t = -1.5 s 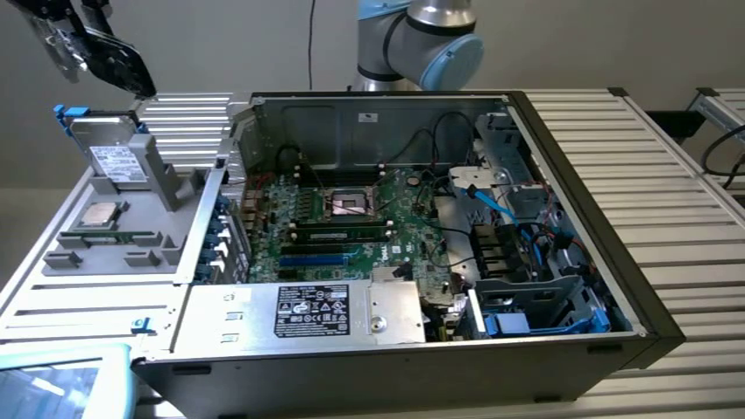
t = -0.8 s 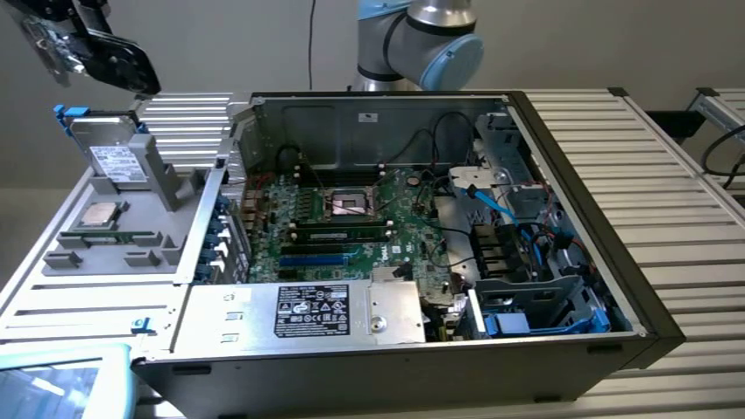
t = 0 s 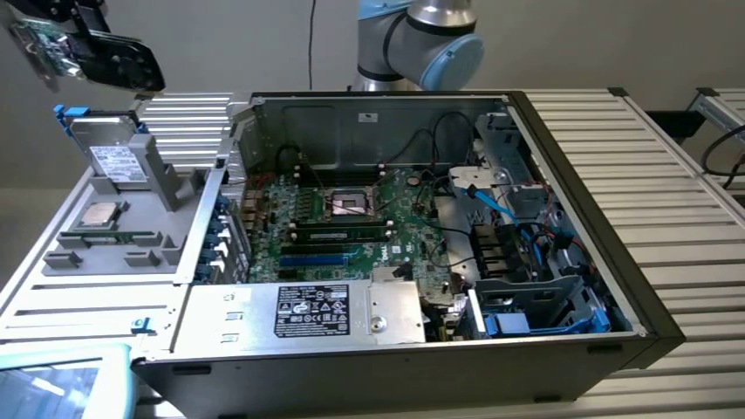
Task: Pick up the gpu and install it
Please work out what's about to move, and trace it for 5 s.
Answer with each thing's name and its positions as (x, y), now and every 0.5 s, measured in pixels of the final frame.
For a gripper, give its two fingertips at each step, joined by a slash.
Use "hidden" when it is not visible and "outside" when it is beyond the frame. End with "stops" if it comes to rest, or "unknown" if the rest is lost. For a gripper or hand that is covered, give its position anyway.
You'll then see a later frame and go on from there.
green graphics card with black cooler: (86, 56) (85, 56) (84, 57) (83, 57) (82, 58) (82, 58) (85, 58) (89, 59) (103, 60) (123, 60) (144, 60)
gripper: (102, 46)/(90, 53) (101, 46)/(90, 54) (100, 46)/(90, 54) (99, 46)/(90, 55) (98, 47)/(90, 55) (98, 47)/(91, 55) (100, 47)/(92, 55) (100, 47)/(93, 55) (117, 47)/(110, 55) (139, 47)/(133, 56) (161, 48)/(156, 56)

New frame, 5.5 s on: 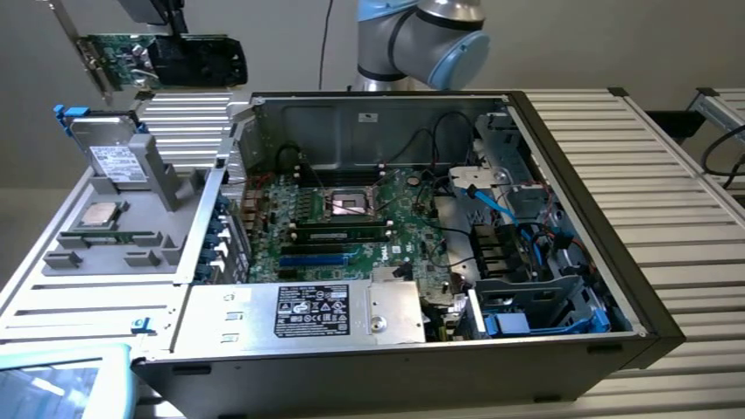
green graphics card with black cooler: (164, 61) (182, 62) (201, 63) (223, 65) (245, 68) (267, 71) (289, 73) (310, 77) (323, 81) (324, 84) (325, 88)
gripper: (180, 48)/(175, 56) (198, 50)/(194, 58) (219, 51)/(215, 59) (240, 54)/(237, 62) (262, 57)/(260, 65) (284, 60)/(283, 68) (306, 63)/(305, 71) (327, 65)/(327, 74) (339, 67)/(340, 76) (340, 69)/(340, 78) (340, 74)/(340, 83)

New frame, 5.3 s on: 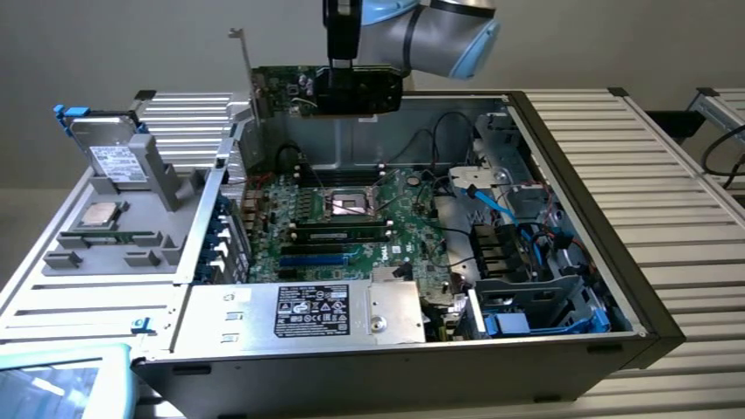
green graphics card with black cooler: (326, 90) (326, 95) (323, 99) (318, 101) (315, 102) (315, 102) (315, 104) (315, 110) (314, 117) (314, 128) (313, 141)
gripper: (340, 78)/(340, 86) (340, 84)/(341, 93) (339, 87)/(340, 97) (332, 90)/(332, 99) (330, 91)/(331, 100) (330, 91)/(331, 100) (330, 91)/(331, 101) (331, 97)/(331, 107) (331, 105)/(331, 115) (330, 118)/(330, 127) (329, 131)/(329, 141)

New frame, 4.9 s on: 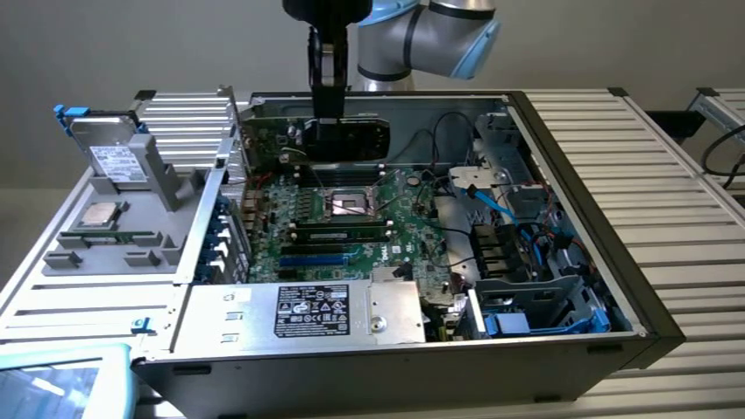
green graphics card with black cooler: (313, 139) (313, 149) (313, 157) (313, 166) (313, 176) (312, 183) (312, 190) (311, 197) (309, 206) (309, 213) (309, 219)
gripper: (329, 128)/(329, 139) (328, 139)/(328, 149) (329, 147)/(329, 157) (329, 157)/(329, 168) (329, 165)/(329, 176) (328, 172)/(329, 183) (328, 179)/(328, 190) (326, 188)/(326, 199) (325, 196)/(325, 208) (324, 203)/(324, 215) (324, 209)/(324, 221)

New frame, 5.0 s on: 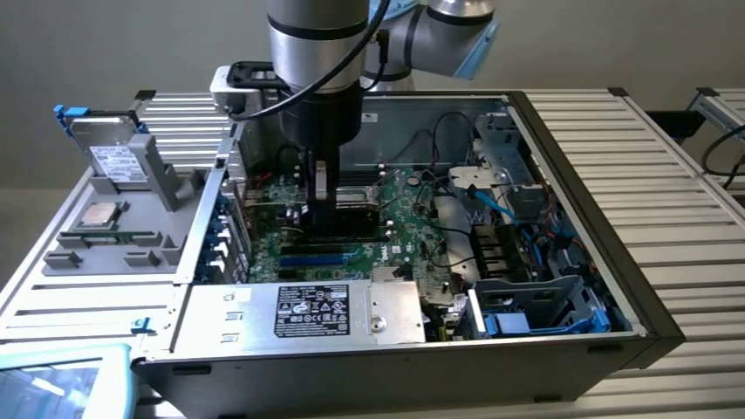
green graphics card with black cooler: (309, 219) (309, 221) (308, 223) (307, 225) (307, 226) (306, 226) (306, 227) (304, 230) (303, 232) stops
gripper: (324, 209)/(324, 221) (324, 212)/(324, 224) (325, 213)/(325, 224) (324, 215)/(324, 227) (323, 217)/(323, 228) (323, 218)/(323, 229) (322, 219)/(322, 230) (321, 221)/(321, 232) (320, 224)/(320, 235) stops

